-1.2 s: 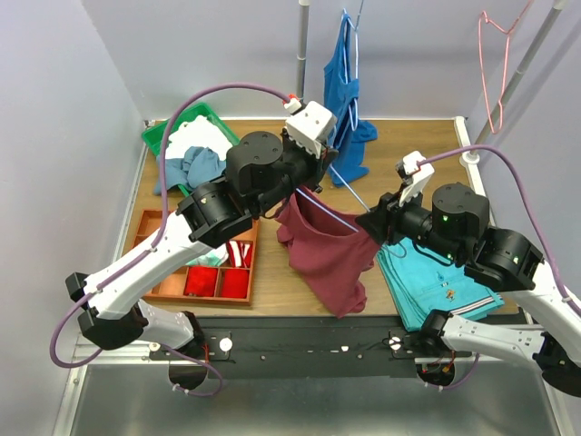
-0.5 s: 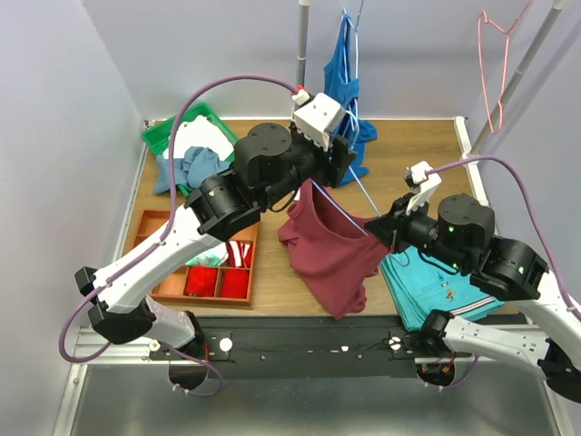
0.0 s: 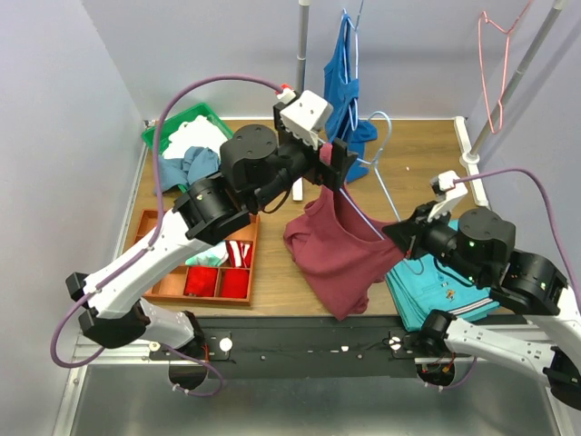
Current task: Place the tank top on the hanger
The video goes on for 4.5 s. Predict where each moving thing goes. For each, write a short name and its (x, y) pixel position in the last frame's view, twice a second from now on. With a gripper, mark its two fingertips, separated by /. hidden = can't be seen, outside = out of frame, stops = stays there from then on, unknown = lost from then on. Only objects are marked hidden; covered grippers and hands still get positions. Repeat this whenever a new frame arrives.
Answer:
maroon tank top: (343, 242) (356, 236) (376, 222) (375, 201) (390, 169) (400, 136) (397, 119) (389, 120) stops
light blue wire hanger: (373, 194) (399, 189) (421, 174) (404, 143) (422, 102) (426, 73) (411, 63) (400, 62) (398, 67) (398, 69)
robot's left gripper: (320, 130)/(356, 153) (306, 129)/(343, 151) (299, 131)/(336, 153) (291, 135)/(328, 158) (280, 140)/(316, 164) (270, 143)/(307, 166) (267, 147)/(303, 170) (264, 148)/(301, 171) (270, 160)/(305, 182) (279, 177)/(312, 196)
robot's right gripper: (386, 225)/(386, 225) (405, 225)/(405, 225) (424, 208)/(424, 208) (398, 176)/(398, 176) (424, 138)/(424, 138) (425, 89)/(425, 89) (412, 87)/(412, 87) (399, 86)/(399, 86) (396, 91)/(404, 92) (399, 111)/(432, 120)

